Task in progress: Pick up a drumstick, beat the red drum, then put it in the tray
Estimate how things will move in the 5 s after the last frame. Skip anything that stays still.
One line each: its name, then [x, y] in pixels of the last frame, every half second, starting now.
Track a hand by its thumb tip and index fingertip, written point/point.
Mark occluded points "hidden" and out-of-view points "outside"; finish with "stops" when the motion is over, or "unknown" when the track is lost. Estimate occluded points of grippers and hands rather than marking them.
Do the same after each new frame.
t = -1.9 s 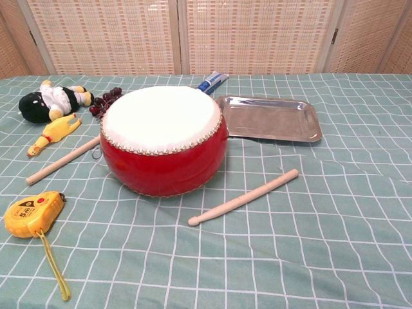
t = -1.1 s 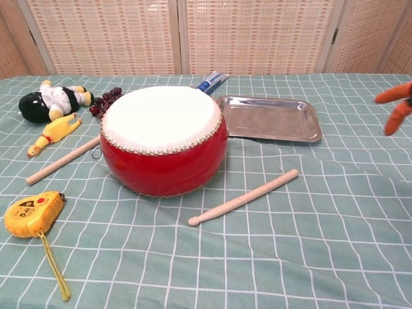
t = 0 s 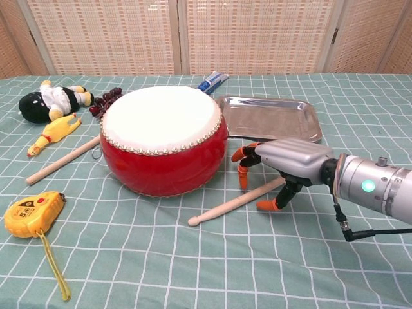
wooden drumstick: [244, 198] [245, 200] [257, 149] [314, 111] [331, 101] [339, 114] [342, 128] [311, 131] [281, 126] [262, 123] [259, 124]
five-fingered robot hand: [257, 205]/[244, 188] [252, 204]/[248, 197] [263, 159]/[261, 148] [314, 120]/[309, 116] [329, 112]/[321, 109] [324, 119]/[314, 112] [313, 124]/[304, 116] [280, 133]/[276, 131] [247, 135]/[251, 136] [227, 145]/[236, 146] [224, 158]/[247, 156]

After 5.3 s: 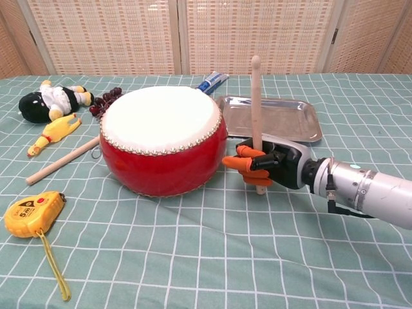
wooden drumstick: [257, 125] [276, 108] [292, 75] [262, 69] [234, 82] [225, 78] [222, 63] [222, 61] [227, 78] [225, 55] [223, 74]
five-fingered robot hand: [223, 161]/[263, 155] [241, 144]/[282, 142] [275, 112]/[310, 109] [272, 90]/[293, 81] [254, 95]/[267, 86] [246, 90]/[258, 82] [239, 81]/[254, 73] [238, 80]/[253, 72] [247, 89]/[259, 82] [238, 75]/[255, 68] [242, 85]/[255, 78]

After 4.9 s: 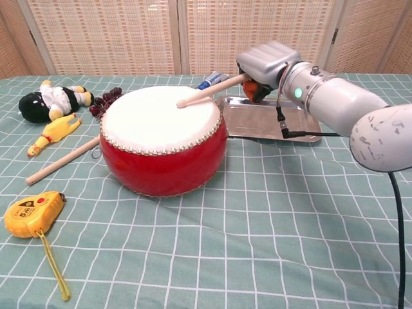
wooden drumstick: [224, 86] [221, 50] [221, 77] [222, 51] [221, 76] [221, 65] [218, 79] [221, 60] [233, 56] [268, 85] [259, 111]
five-fingered robot hand: [245, 91]/[257, 84] [233, 70]/[251, 66] [238, 86]/[252, 81] [235, 71]/[252, 66] [239, 86]/[253, 81] [236, 80]/[252, 75] [236, 88]/[250, 83] [235, 75]/[252, 71] [247, 74]/[263, 70] [276, 106]/[291, 99] [270, 123]/[275, 116]

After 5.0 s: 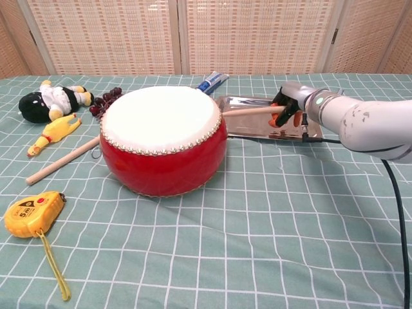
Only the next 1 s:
five-fingered robot hand: [270, 123]/[275, 116] [273, 111]/[277, 106] [337, 86]/[335, 71]

